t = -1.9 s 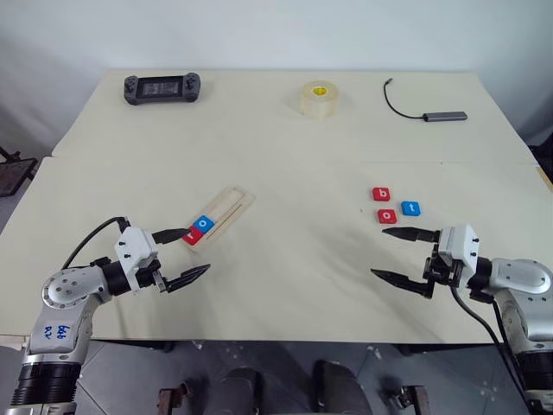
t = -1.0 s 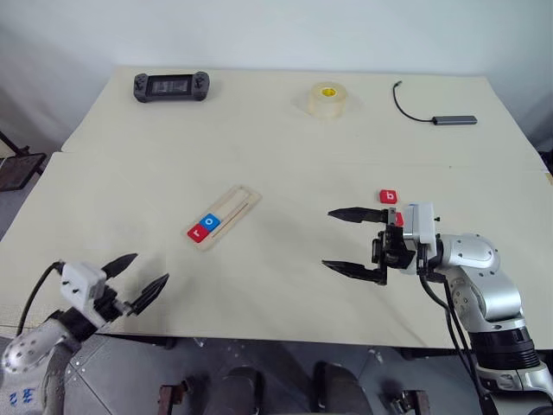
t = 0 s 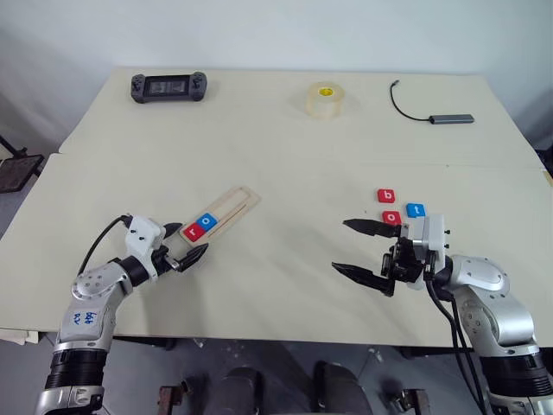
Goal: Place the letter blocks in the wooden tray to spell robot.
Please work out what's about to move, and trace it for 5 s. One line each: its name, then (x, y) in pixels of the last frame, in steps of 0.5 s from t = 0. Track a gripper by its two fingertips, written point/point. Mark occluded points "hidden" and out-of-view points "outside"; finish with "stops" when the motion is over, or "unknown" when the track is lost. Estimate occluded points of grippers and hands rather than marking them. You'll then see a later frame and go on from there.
wooden tray: (219, 217) (219, 216) (285, 232) (329, 246) (317, 246) (312, 246) (310, 246) (303, 246) (309, 246) (305, 246) (303, 246)
red letter r block: (194, 232) (191, 230) (251, 237) (293, 243) (281, 242) (277, 244) (276, 243) (269, 242) (275, 242) (271, 242) (268, 242)
blue letter o block: (206, 221) (206, 220) (267, 232) (311, 243) (299, 242) (294, 243) (293, 242) (286, 242) (291, 243) (287, 242) (285, 242)
left gripper: (183, 224)/(209, 244) (183, 223)/(206, 242) (246, 226)/(259, 254) (290, 230)/(297, 262) (279, 229)/(284, 260) (281, 231)/(284, 265) (249, 231)/(254, 266) (240, 226)/(249, 263) (243, 223)/(256, 260) stops
right gripper: (342, 222)/(331, 264) (343, 224)/(330, 264) (377, 239)/(361, 278) (423, 261)/(399, 295) (437, 263)/(410, 298) (444, 268)/(415, 299) (494, 280)/(452, 299) (473, 226)/(432, 241) (425, 201)/(402, 202) (403, 201)/(382, 204) (377, 193)/(361, 199)

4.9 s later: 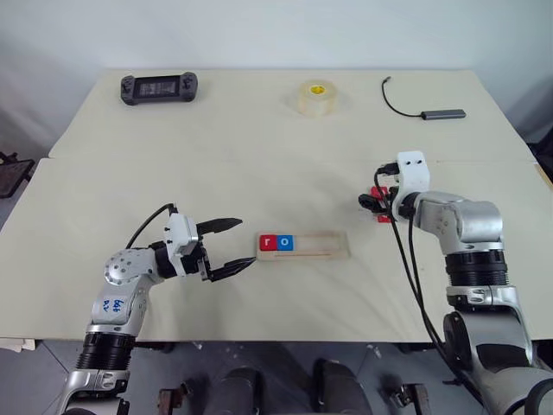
red letter b block: (379, 193) (374, 194) (380, 214) (387, 234) (390, 247) (390, 247) (360, 238) (318, 236) (304, 240) stops
left gripper: (243, 220)/(257, 258) (246, 220)/(259, 258) (251, 222)/(262, 261) (256, 225)/(265, 265) (259, 225)/(267, 266) (260, 227)/(266, 271) (250, 225)/(259, 267) (239, 226)/(251, 266) (238, 229)/(251, 269) (240, 228)/(253, 268) (243, 228)/(256, 269)
right gripper: (377, 194)/(359, 199) (378, 191)/(367, 197) (391, 207)/(376, 216) (405, 224)/(385, 235) (411, 230)/(388, 251) (394, 236)/(386, 254) (357, 230)/(356, 248) (314, 227)/(313, 246) (301, 231)/(299, 249) (302, 226)/(300, 255) (305, 238)/(304, 255)

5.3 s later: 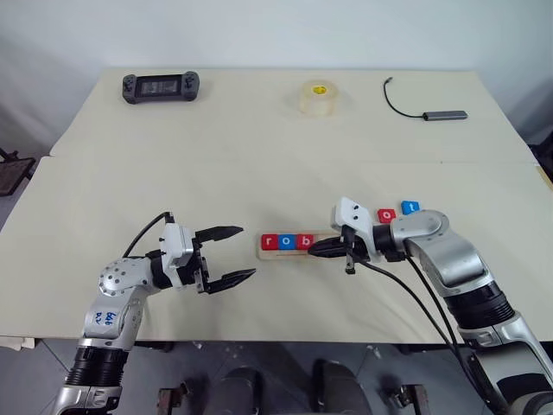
red letter o block: (387, 215) (388, 216) (387, 216) (387, 215) (389, 216) (391, 218) (391, 218) (393, 218) (393, 217) (389, 226) (383, 242)
left gripper: (244, 228)/(257, 270) (244, 228)/(257, 269) (244, 227)/(257, 268) (245, 227)/(257, 267) (248, 224)/(259, 264) (253, 220)/(263, 261) (258, 219)/(267, 259) (261, 220)/(269, 260) (261, 220)/(270, 260) (263, 222)/(272, 262) (267, 224)/(274, 264)
right gripper: (308, 249)/(308, 252) (305, 245)/(306, 249) (305, 242)/(305, 245) (304, 239)/(305, 242) (367, 243)/(354, 253) (445, 249)/(413, 267) (454, 233)/(418, 246) (430, 212)/(402, 218) (405, 217)/(382, 222) (392, 228)/(371, 234) (386, 241)/(371, 247)

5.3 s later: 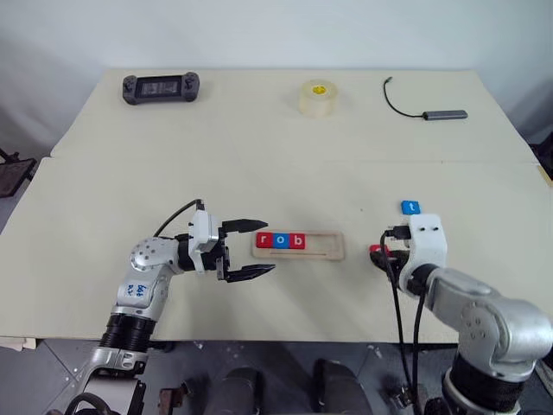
red letter o block: (379, 252) (377, 256) (380, 258) (363, 254) (321, 237) (314, 241) stops
left gripper: (269, 225)/(276, 265) (264, 224)/(272, 265) stops
right gripper: (383, 249)/(371, 255) (400, 242)/(376, 253) (384, 245)/(373, 265) (357, 245)/(356, 262) (315, 227)/(315, 246) (308, 230)/(308, 249) (309, 222)/(309, 255) (306, 227)/(306, 237) (311, 231)/(311, 235) (325, 235)/(325, 239) (348, 230)/(343, 242)

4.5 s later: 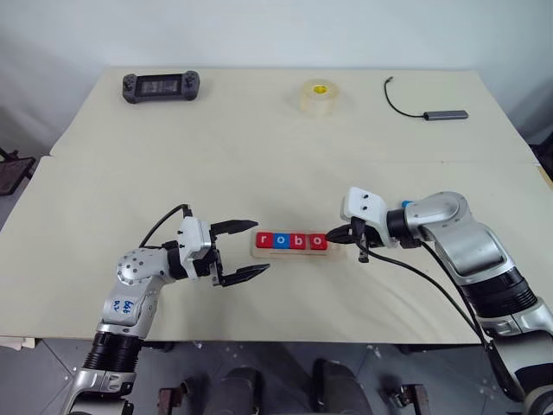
blue letter t block: (410, 207) (414, 209) (418, 211) (412, 209) (410, 208) (411, 208) (402, 212) (387, 235) (380, 240) (374, 238) (363, 232)
right gripper: (325, 235)/(325, 239) (348, 230)/(343, 242) (371, 225)/(360, 244) (432, 237)/(403, 255) (442, 222)/(412, 230) (418, 206)/(399, 211) (407, 210)/(393, 216) (393, 233)/(378, 239) (390, 232)/(370, 248) (380, 227)/(365, 250) (363, 222)/(357, 242)

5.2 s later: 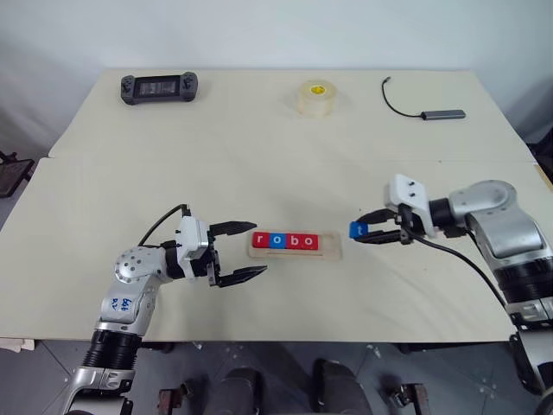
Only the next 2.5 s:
blue letter t block: (359, 229) (331, 242) stops
right gripper: (356, 220)/(354, 239) (328, 229)/(327, 252) (331, 225)/(329, 255) (341, 234)/(340, 245) (339, 234)/(339, 237) (346, 232)/(346, 235)

